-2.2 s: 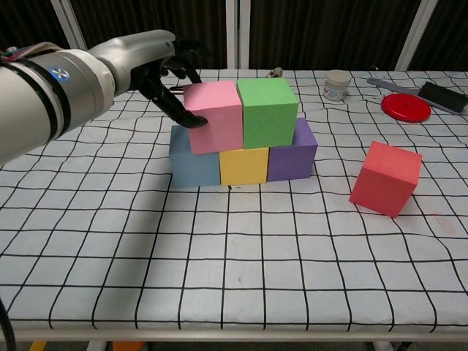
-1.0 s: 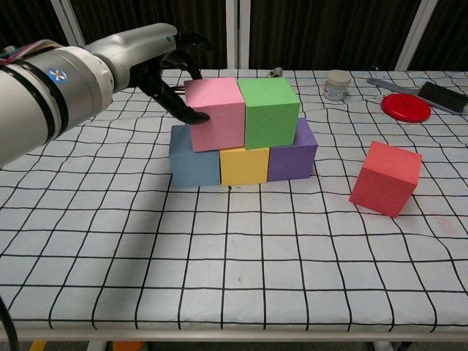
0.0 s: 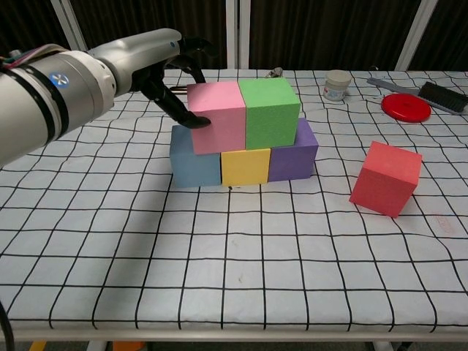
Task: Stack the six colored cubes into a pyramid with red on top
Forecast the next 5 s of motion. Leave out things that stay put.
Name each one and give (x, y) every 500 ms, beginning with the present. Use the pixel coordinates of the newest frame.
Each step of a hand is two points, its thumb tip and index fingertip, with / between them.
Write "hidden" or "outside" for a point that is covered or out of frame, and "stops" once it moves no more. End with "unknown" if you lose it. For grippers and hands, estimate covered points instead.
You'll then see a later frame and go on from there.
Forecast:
left robot hand: (210, 122)/(216, 56) (207, 130)/(215, 63) (205, 126)/(216, 60) (208, 118)/(216, 50) (205, 124)/(215, 56) (203, 129)/(217, 58) (111, 108)/(117, 31) outside outside outside outside
right robot hand: outside outside outside outside outside outside outside (295, 69)/(260, 4) (211, 116)/(164, 45) (219, 123)/(177, 60) (218, 121)/(181, 66)

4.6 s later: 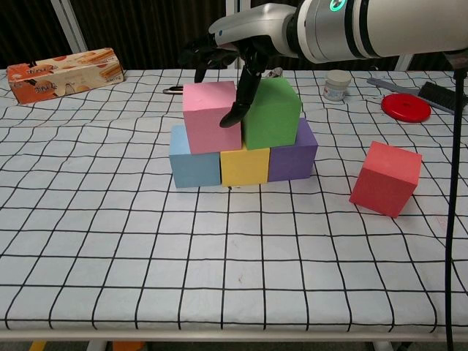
right robot hand: (221, 124)/(179, 63) (217, 121)/(181, 67) (213, 116)/(178, 61) (212, 118)/(178, 63) (213, 121)/(179, 66) (214, 123)/(182, 69) (216, 122)/(184, 69) (218, 129)/(181, 65) (264, 106)/(217, 36) (282, 110)/(237, 47) (276, 110)/(236, 54)

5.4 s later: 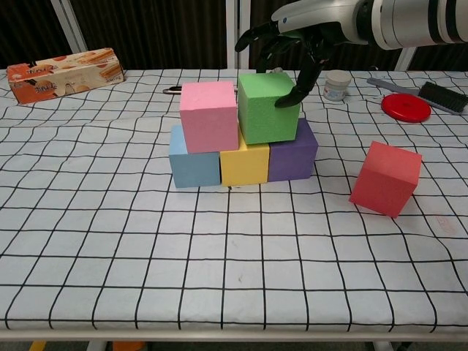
right robot hand: (276, 105)/(236, 50) (273, 108)/(234, 52) (270, 109)/(232, 52) (270, 110)/(233, 52) (269, 112)/(233, 55) (270, 115)/(232, 57) (273, 118)/(232, 55) (408, 86)/(352, 6) (440, 151)/(401, 60) (422, 193)/(410, 102) (399, 199)/(395, 114)

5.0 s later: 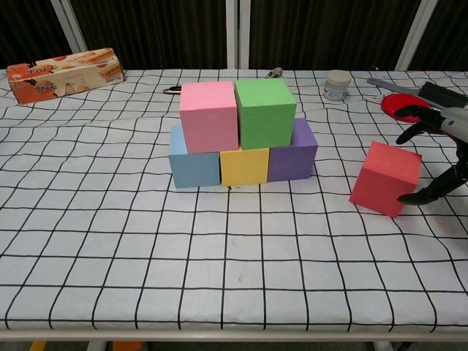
red cube: (386, 179) (382, 173) (367, 99) (302, 50) (244, 42) (241, 58) (238, 63) stops
right robot hand: (399, 199)/(395, 114) (395, 184)/(393, 111) (387, 108)/(385, 42) (326, 52)/(308, 0) (269, 41)/(236, 0) (263, 57)/(227, 0) (259, 63)/(222, 0) (258, 63)/(222, 0) (258, 64)/(222, 0) (258, 62)/(222, 0) (255, 60)/(220, 0)

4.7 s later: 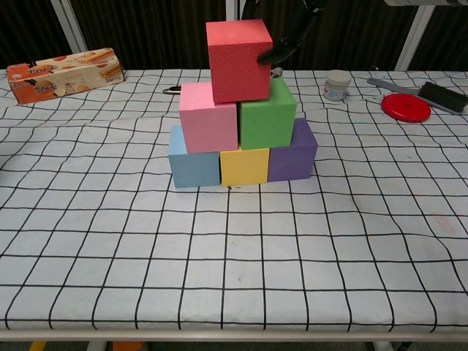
red cube: (239, 61) (235, 63) (236, 67) (236, 67) (235, 66) (235, 67) (235, 67) (235, 67) (235, 67) (235, 67) (230, 67)
right robot hand: (257, 60)/(222, 0) (254, 61)/(219, 0) (254, 65)/(219, 0) (253, 66)/(218, 2) (260, 60)/(227, 1) (290, 65)/(262, 11) (326, 102)/(306, 39) (305, 110)/(290, 48) (292, 116)/(278, 53) (292, 115)/(278, 52) (289, 118)/(268, 56)

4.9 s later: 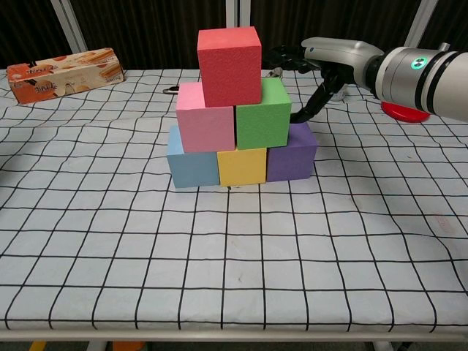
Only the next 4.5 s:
pink cube: (205, 117) (205, 117) (205, 117) (205, 117) (205, 117) (203, 118) (201, 118) (200, 118) (195, 119) (195, 119)
blue cube: (193, 155) (192, 155) (192, 155) (192, 155) (192, 155) (190, 156) (188, 156) (187, 156) (184, 158) (184, 158)
purple cube: (289, 149) (289, 149) (289, 149) (289, 149) (289, 149) (284, 150) (282, 150) (282, 150) stops
right robot hand: (287, 119)/(266, 57) (294, 113)/(276, 50) (325, 122)/(309, 66) (320, 132)/(307, 79) (310, 135)/(295, 86) (306, 139)/(282, 89) (303, 138)/(279, 89) (302, 137)/(278, 89) (301, 134)/(280, 84) (412, 91)/(396, 12)

